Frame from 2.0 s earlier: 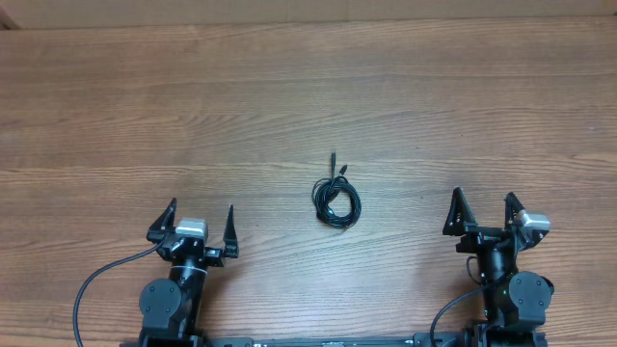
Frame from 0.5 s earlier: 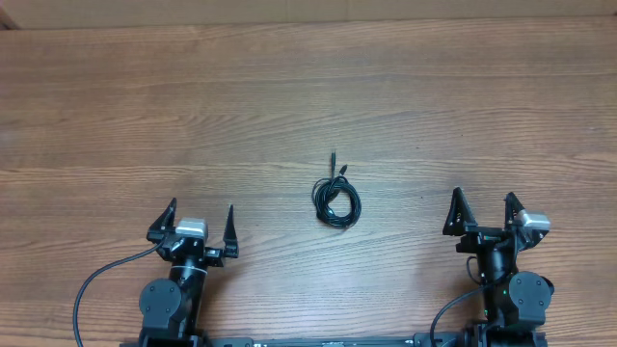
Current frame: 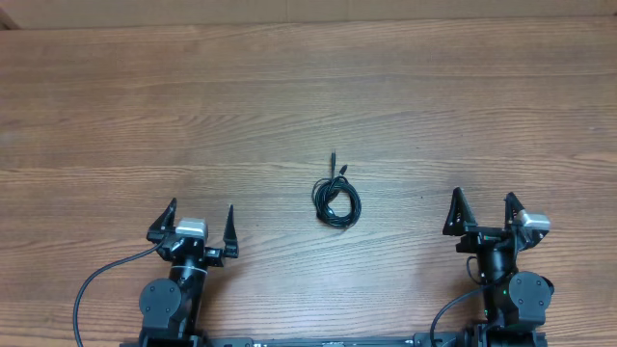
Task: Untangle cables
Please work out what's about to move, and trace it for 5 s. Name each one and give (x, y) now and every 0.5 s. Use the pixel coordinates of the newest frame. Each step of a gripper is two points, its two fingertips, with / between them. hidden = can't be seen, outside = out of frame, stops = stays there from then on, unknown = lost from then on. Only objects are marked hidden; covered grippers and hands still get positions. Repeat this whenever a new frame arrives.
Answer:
robot's right gripper: (460, 191)/(507, 195) (460, 191)/(508, 195) (460, 191)/(508, 195) (460, 191)/(508, 195) (477, 182)/(525, 184) (488, 176)/(537, 177) (487, 111)/(526, 117) (425, 116)/(453, 120) (421, 138)/(452, 156) (422, 127)/(450, 147) (399, 157)/(433, 178)

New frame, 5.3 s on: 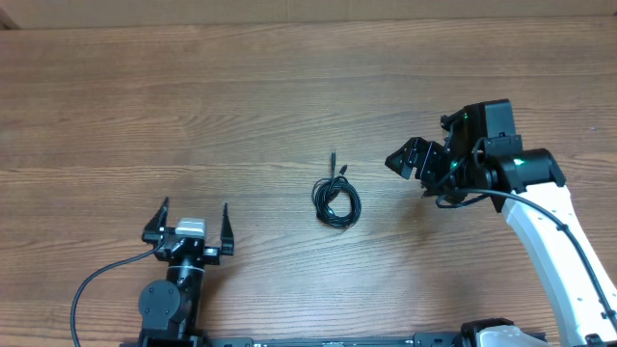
black cable bundle: (336, 200) (336, 200) (336, 200) (336, 200) (336, 200) (336, 200) (336, 200) (336, 200) (335, 196) (309, 188) (293, 183)
robot's left gripper: (171, 200)/(224, 205) (180, 200)/(232, 207) (189, 200)/(239, 207) (224, 169)/(269, 173) (269, 159)/(298, 155) (299, 187)/(324, 189) (302, 184)/(325, 186) (309, 189)/(322, 191) (316, 194)/(316, 194) (286, 172)/(286, 172) (286, 170)/(286, 169)
robot's right gripper: (390, 164)/(422, 182) (388, 154)/(424, 172) (387, 147)/(423, 165) (388, 151)/(424, 170) (388, 153)/(424, 172) (388, 154)/(424, 173) (388, 157)/(425, 175) (389, 163)/(426, 182) (389, 163)/(426, 183) (391, 164)/(419, 184) (334, 176)/(365, 201)

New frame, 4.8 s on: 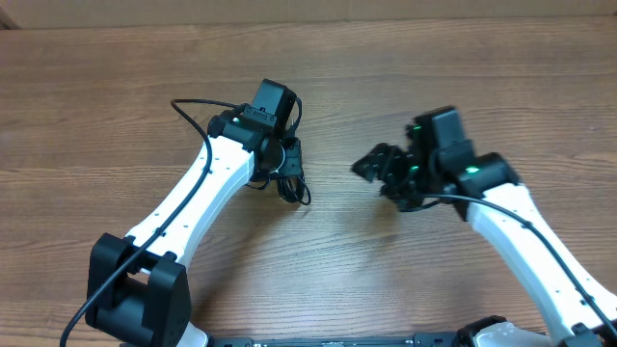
black cable bundle: (292, 183) (296, 182) (300, 180) (304, 178) (323, 178) (337, 184) (336, 184) (336, 184) (333, 197) (330, 209) (329, 215)
robot's left gripper: (285, 169)/(285, 169) (284, 169)/(284, 169) (289, 170)/(289, 170) (296, 172)/(296, 172) (281, 169)/(282, 169) (279, 185)/(307, 175) (299, 147)/(326, 146) (278, 112)/(309, 114) (272, 120)/(299, 119) (300, 163)/(314, 170) (320, 171)/(329, 182)
robot's right gripper: (355, 171)/(381, 190) (327, 181)/(354, 218) (310, 178)/(325, 207) (318, 178)/(318, 178) (366, 171)/(366, 171) (372, 183)/(381, 185) (365, 171)/(402, 186) (356, 176)/(383, 183) (354, 192)/(355, 192) (356, 190)/(357, 190) (345, 205)/(346, 204)

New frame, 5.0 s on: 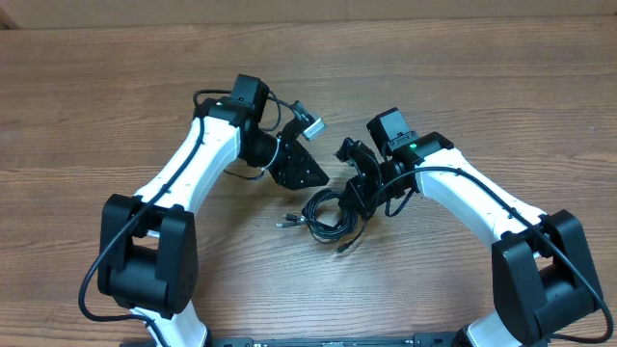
black cable bundle: (329, 216) (331, 208) (332, 205) (332, 206) (323, 180) (312, 158) (309, 157) (310, 159) (310, 161) (324, 159) (331, 150)
robot's left gripper: (319, 171)/(328, 181) (317, 180)/(326, 188) (319, 180)/(327, 189) (325, 184)/(326, 185) (307, 159)/(307, 159) (290, 157)/(290, 156) (291, 159)/(291, 158) (294, 160)/(294, 160) (293, 160)/(293, 159) (321, 151)/(321, 151) (331, 152)/(331, 152)
robot's right gripper: (346, 204)/(346, 204) (349, 194)/(349, 194) (347, 193)/(347, 193) (346, 194)/(347, 193) (338, 173)/(368, 164) (310, 160)/(340, 168) (313, 167)/(333, 174) (306, 176)/(331, 174) (331, 168)/(332, 168) (334, 166)/(335, 166) (338, 156)/(339, 156)

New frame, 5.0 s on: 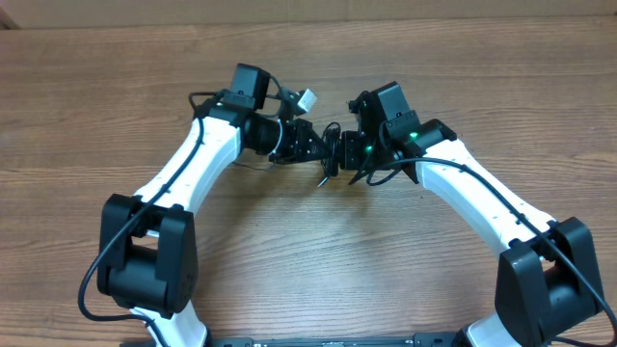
black cable bundle: (331, 150) (324, 150) (345, 159) (359, 174) (352, 186) (344, 185) (336, 184) (315, 171) (297, 155) (291, 168) (286, 188)
robot's left gripper: (331, 152)/(331, 152) (327, 139)/(327, 139) (345, 149)/(345, 149) (302, 172)/(339, 159) (295, 171)/(333, 161) (315, 168)/(347, 173) (325, 176)/(325, 176) (274, 161)/(274, 161) (284, 148)/(284, 148) (282, 168)/(283, 167) (252, 209)/(278, 198)
robot's right gripper: (338, 156)/(339, 156) (323, 155)/(324, 155) (374, 171)/(375, 171) (373, 175)/(380, 175) (369, 176)/(412, 178) (390, 169)/(433, 177) (389, 168)/(428, 175) (343, 175)/(378, 172) (316, 181)/(357, 176) (403, 163)/(448, 176) (407, 159)/(452, 173)

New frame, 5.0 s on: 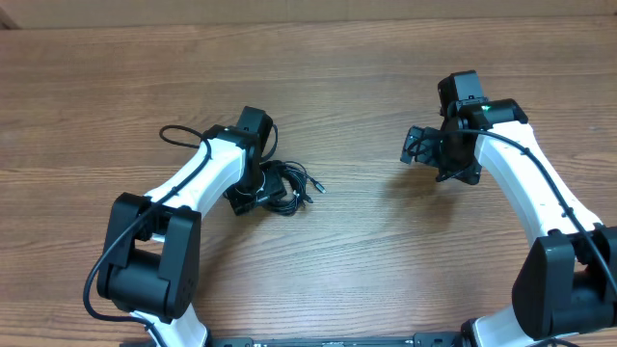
black cable bundle: (286, 188) (286, 188) (285, 191) (281, 182) (278, 170) (276, 169) (278, 169) (285, 169) (296, 168) (301, 165) (308, 162)
robot's left gripper: (252, 209)/(278, 198) (256, 200)/(276, 191) (265, 204)/(266, 204) (263, 178)/(263, 178) (256, 180)/(256, 180) (256, 181)/(256, 180) (262, 181)/(262, 181) (272, 175)/(272, 175) (291, 171)/(291, 170) (296, 165)/(297, 164) (289, 151)/(289, 151)
robot's right gripper: (407, 159)/(452, 173) (406, 159)/(450, 174) (389, 168)/(431, 180) (326, 175)/(354, 169) (297, 190)/(323, 174) (291, 192)/(317, 176) (292, 185)/(300, 179) (298, 172)/(298, 172) (300, 169)/(300, 169) (299, 164)/(334, 151) (351, 133)/(394, 143)

